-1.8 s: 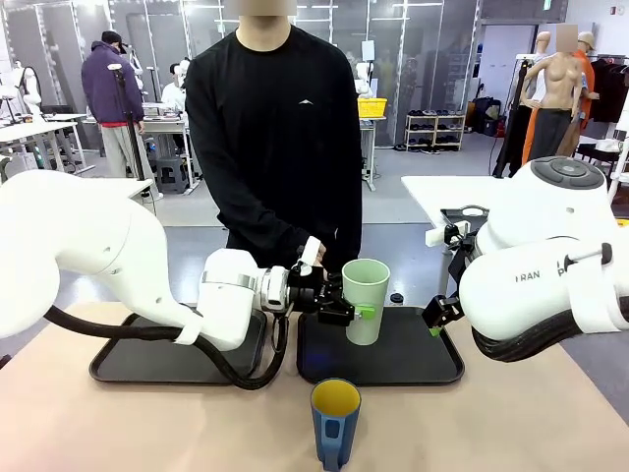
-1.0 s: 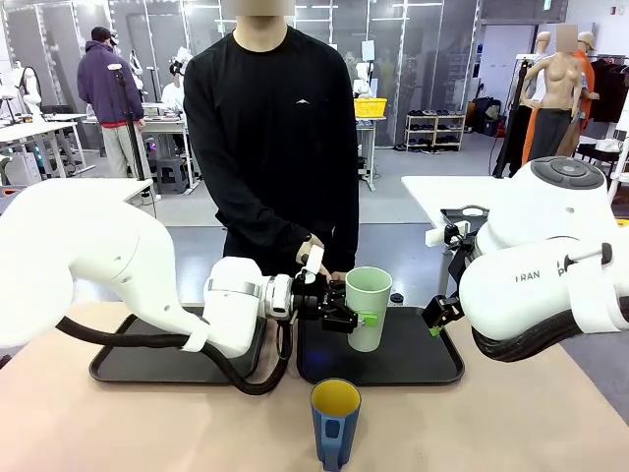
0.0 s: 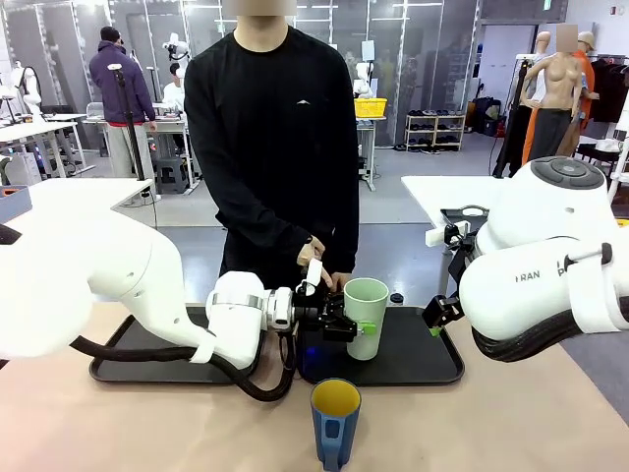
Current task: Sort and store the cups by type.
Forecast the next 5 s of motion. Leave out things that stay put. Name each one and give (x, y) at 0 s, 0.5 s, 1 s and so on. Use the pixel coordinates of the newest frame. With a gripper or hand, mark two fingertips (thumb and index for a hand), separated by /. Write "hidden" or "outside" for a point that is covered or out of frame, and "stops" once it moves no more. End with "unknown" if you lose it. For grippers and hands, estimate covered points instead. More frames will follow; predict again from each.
light green cup: (365, 319) (363, 319) (363, 319) (359, 318) (357, 318) (353, 319) stops
hand on the left: (316, 268)/(333, 288) (316, 269)/(333, 289) (316, 269)/(333, 290) (313, 268)/(332, 289) (257, 288)/(256, 296) (228, 296)/(223, 300) (224, 297)/(218, 300) stops
robot's left gripper: (377, 330)/(375, 308) (374, 331)/(372, 307) (369, 332)/(367, 307) (357, 328)/(355, 305) (350, 330)/(349, 307) (337, 331)/(336, 308) (330, 328)/(328, 305) (329, 329)/(327, 305) (329, 329)/(327, 305) (323, 306)/(322, 281) (267, 297)/(269, 271)

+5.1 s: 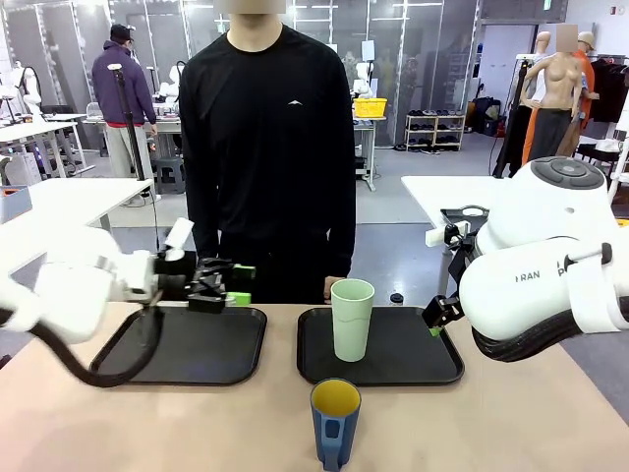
hand on the left: (223, 298)/(217, 300) (223, 300)/(216, 300) (223, 300)/(216, 300) (223, 300)/(216, 300) (223, 300)/(216, 300) (223, 300)/(216, 300) (222, 300)/(215, 300) (219, 300)/(212, 300) (215, 299)/(208, 300) (212, 299)/(205, 300) (209, 300)/(201, 300)
hand on the right: (326, 298)/(334, 299) (326, 299)/(334, 299) (325, 299)/(333, 299) (325, 299)/(333, 299) (325, 299)/(333, 299) (325, 299)/(333, 299) (325, 298)/(333, 299) (316, 257)/(325, 265) (294, 224)/(314, 248) (280, 264)/(311, 297) (278, 261)/(308, 294)
robot's left gripper: (251, 300)/(254, 273) (176, 314)/(186, 286) (143, 314)/(153, 285) (136, 323)/(143, 296) stops

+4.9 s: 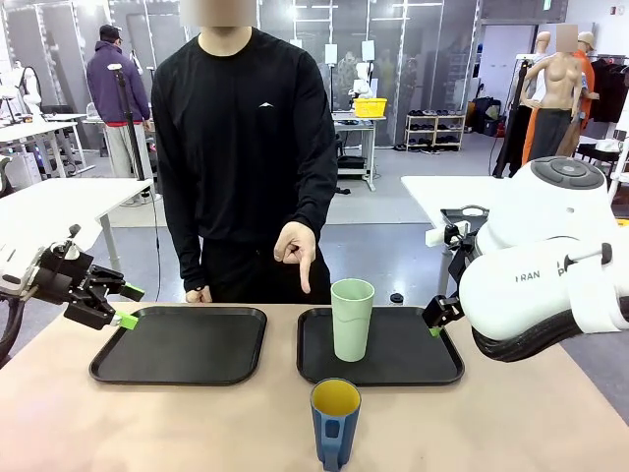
hand on the left: (208, 300)/(200, 300) (211, 300)/(204, 300) (222, 300)/(215, 300) stops
hand on the right: (277, 260)/(307, 292) (281, 267)/(312, 303) (284, 271)/(313, 306) (282, 270)/(311, 305) (280, 270)/(310, 305) stops
robot's right gripper: (478, 319)/(434, 330) (478, 319)/(434, 330) (478, 319)/(434, 330) (478, 319)/(434, 330) (478, 318)/(435, 330) (501, 319)/(465, 339) (501, 324)/(476, 350) (499, 324)/(474, 351) (495, 327)/(475, 357) (482, 333)/(479, 369) (454, 339)/(457, 378)

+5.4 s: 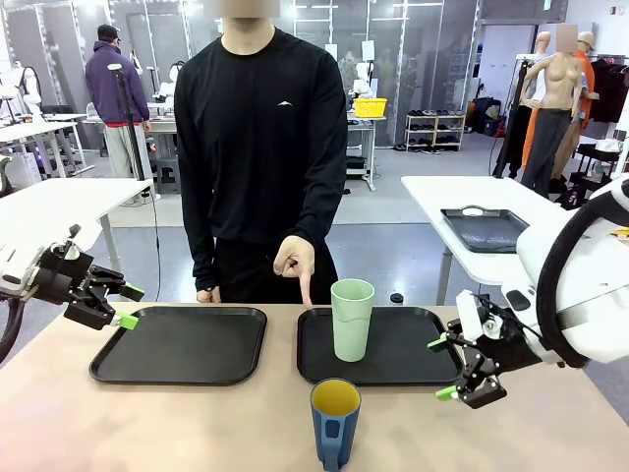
hand on the right: (277, 272)/(308, 308) (277, 273)/(308, 309) (277, 274)/(307, 310) (276, 274)/(307, 310) (275, 272)/(306, 309) (275, 272)/(305, 308) (274, 273)/(303, 309) (273, 275)/(302, 310) (274, 275)/(304, 313) (274, 275)/(306, 313) (270, 267)/(296, 298)
robot's right gripper: (431, 353)/(438, 396) (430, 357)/(439, 401) (412, 364)/(423, 410) (382, 379)/(399, 427) (365, 388)/(381, 436) (348, 386)/(363, 431) (338, 401)/(354, 446) (330, 397)/(345, 441) (322, 401)/(338, 445) (314, 399)/(326, 432) (314, 399)/(327, 435)

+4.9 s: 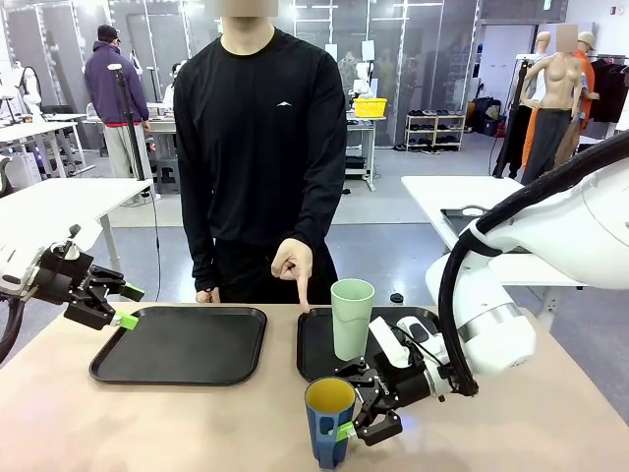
blue mug with yellow interior: (329, 421) (318, 405) (282, 357) (241, 322) (205, 306) (188, 306) (186, 317) (187, 326) (188, 332) (190, 336) (192, 338)
hand on the right: (275, 274)/(306, 312) (275, 256)/(286, 268) (333, 294)/(340, 298) (333, 293)/(339, 297) outside outside outside outside outside outside outside
robot's right gripper: (314, 401)/(326, 434) (306, 386)/(314, 423) (275, 332)/(273, 365) (235, 300)/(228, 329) (206, 286)/(195, 312) (189, 288)/(175, 313) (193, 298)/(178, 321) (194, 311)/(178, 334) (196, 314)/(179, 339) (198, 316)/(179, 344) (204, 323)/(185, 351)

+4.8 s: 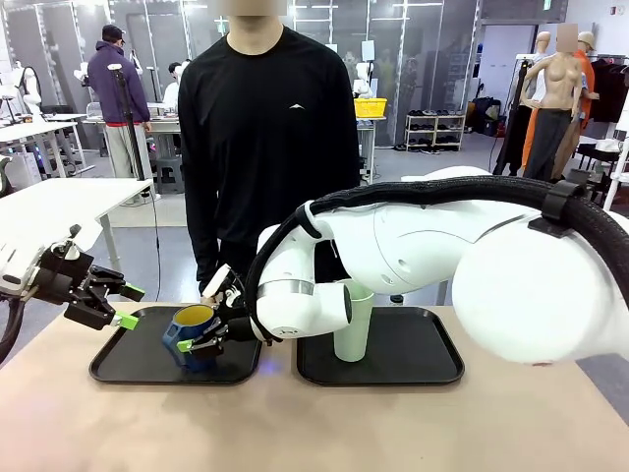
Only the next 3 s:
robot's right gripper: (201, 318)/(181, 346) (210, 330)/(190, 359) (223, 331)/(205, 362) (239, 329)/(221, 360) stops

